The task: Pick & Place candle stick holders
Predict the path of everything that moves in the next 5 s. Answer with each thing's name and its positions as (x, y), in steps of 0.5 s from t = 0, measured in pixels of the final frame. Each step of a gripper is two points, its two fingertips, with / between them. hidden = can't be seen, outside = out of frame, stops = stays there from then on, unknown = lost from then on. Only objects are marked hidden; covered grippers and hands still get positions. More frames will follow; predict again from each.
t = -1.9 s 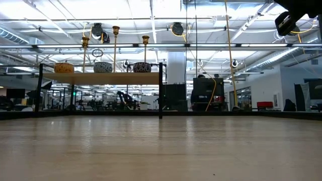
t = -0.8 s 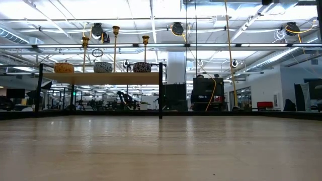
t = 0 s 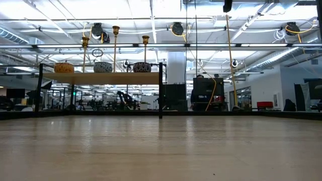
robot's right gripper: outside outside outside outside (195, 3)/(195, 3) (212, 10)/(212, 10) (229, 33)/(229, 33) (237, 40)/(237, 40) (241, 46)/(241, 46) (244, 42)/(244, 42) (247, 59)/(247, 59)

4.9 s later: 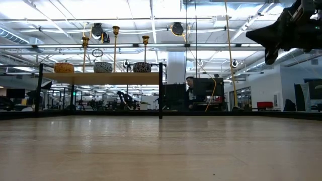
robot's left gripper: outside outside outside outside outside outside outside (66, 32)/(66, 32) (72, 37)/(72, 37) (67, 38)/(67, 38) (69, 39)/(69, 39)
robot's right gripper: (246, 48)/(246, 48) (248, 60)/(248, 60) stops

